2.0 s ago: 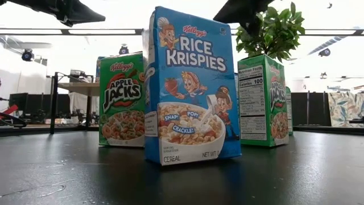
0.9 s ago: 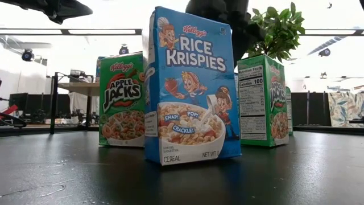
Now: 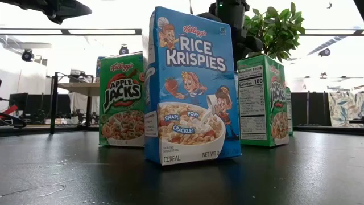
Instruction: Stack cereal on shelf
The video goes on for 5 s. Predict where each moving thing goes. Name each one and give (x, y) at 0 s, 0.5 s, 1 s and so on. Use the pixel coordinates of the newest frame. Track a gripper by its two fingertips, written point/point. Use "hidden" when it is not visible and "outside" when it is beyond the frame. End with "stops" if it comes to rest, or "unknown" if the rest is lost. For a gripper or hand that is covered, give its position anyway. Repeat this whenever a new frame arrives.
blue Rice Krispies box: (220, 105) hidden (152, 30) hidden hidden hidden hidden hidden hidden hidden hidden
left gripper: (92, 10)/(91, 13) (91, 9)/(90, 13) (86, 6)/(85, 9) (85, 7)/(83, 9) (84, 7)/(82, 10) (81, 5)/(80, 8) (71, 0)/(69, 1) outside outside (142, 12)/(139, 15) (151, 34)/(146, 36)
right gripper: (210, 84)/(224, 85) (191, 43)/(204, 45) (156, 14)/(167, 17) (155, 30)/(165, 32) (154, 43)/(164, 45) (153, 40)/(168, 42) (155, 22)/(169, 26) (164, 10)/(173, 14) (193, 12)/(198, 16) (211, 7)/(210, 13) (215, 4)/(214, 9)

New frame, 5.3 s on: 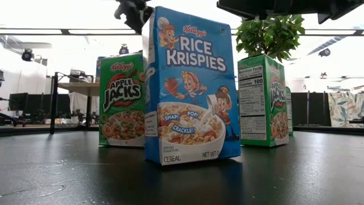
blue Rice Krispies box: hidden hidden hidden hidden (118, 55) (114, 57) (107, 61) (100, 65) stops
left gripper: (157, 47)/(151, 49) (154, 51)/(147, 53) (155, 59)/(148, 60) (142, 54)/(139, 55) (129, 49)/(131, 50) (119, 49)/(123, 50) (112, 53)/(115, 53) (104, 57)/(107, 56) (105, 57)/(108, 57) (106, 55)/(109, 54) (114, 41)/(116, 41)

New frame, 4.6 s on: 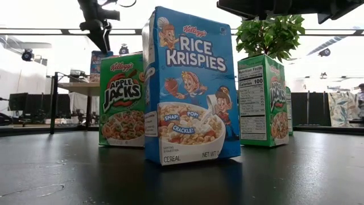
left gripper: (106, 55)/(110, 54) (117, 37)/(118, 38) (117, 48)/(119, 48) (115, 53)/(117, 53) (112, 53)/(115, 53) (96, 49)/(98, 49) (85, 49)/(87, 49) (87, 53)/(89, 53) (89, 50)/(91, 50) (99, 33)/(101, 33) (100, 46)/(102, 44)

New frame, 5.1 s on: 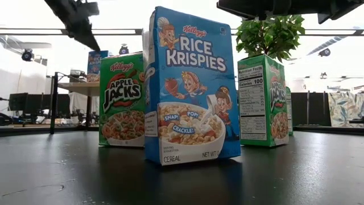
left gripper: (98, 52)/(101, 51) (100, 61)/(103, 59) (97, 60)/(100, 59) (93, 58)/(96, 57) (90, 56)/(92, 56) (113, 22)/(111, 26) (119, 2)/(120, 7) (124, 4)/(126, 10) (129, 5)/(130, 12) (129, 3)/(131, 10) (135, 7)/(137, 15)
right gripper: (217, 2)/(217, 7) (217, 5)/(216, 10) (217, 5)/(216, 10) (217, 5)/(216, 10) (217, 5)/(216, 10) (217, 6)/(215, 11) (215, 11)/(214, 17) (214, 16)/(213, 21) (213, 19)/(212, 24) stops

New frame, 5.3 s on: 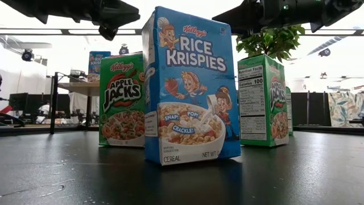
left gripper: (139, 10)/(140, 17) (141, 11)/(142, 19) (142, 9)/(143, 17) (143, 9)/(144, 17) (147, 17)/(148, 25) (152, 26)/(152, 32) (144, 24)/(145, 30) (134, 21)/(136, 28) (132, 18)/(133, 24) (131, 15)/(133, 22) (131, 14)/(133, 21)
right gripper: (212, 18)/(212, 24) (212, 18)/(212, 24) (213, 19)/(212, 25) (215, 22)/(215, 27) (217, 26)/(217, 31) (217, 29)/(216, 34) (210, 12)/(208, 18) (232, 12)/(228, 6) (262, 35)/(245, 34) (279, 64)/(248, 63) (277, 72)/(253, 67)

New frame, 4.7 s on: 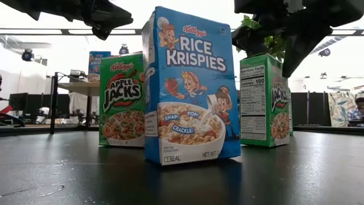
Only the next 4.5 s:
green Apple Jacks box: (265, 101) (262, 94) (188, 30) (171, 27) hidden hidden hidden hidden hidden hidden
left gripper: (131, 14)/(133, 21) (131, 14)/(133, 21) (135, 5)/(136, 13) (135, 4)/(136, 13) (128, 2)/(129, 8) (121, 1)/(122, 3) (119, 0)/(120, 3) (120, 0)/(122, 6) stops
right gripper: (286, 77)/(250, 70) (271, 69)/(255, 64) (195, 11)/(183, 9) (176, 14)/(167, 14) (178, 22)/(168, 21) (179, 30)/(170, 29) (182, 32)/(172, 31) (183, 34)/(173, 34) (181, 43)/(171, 43) (179, 50)/(169, 49)

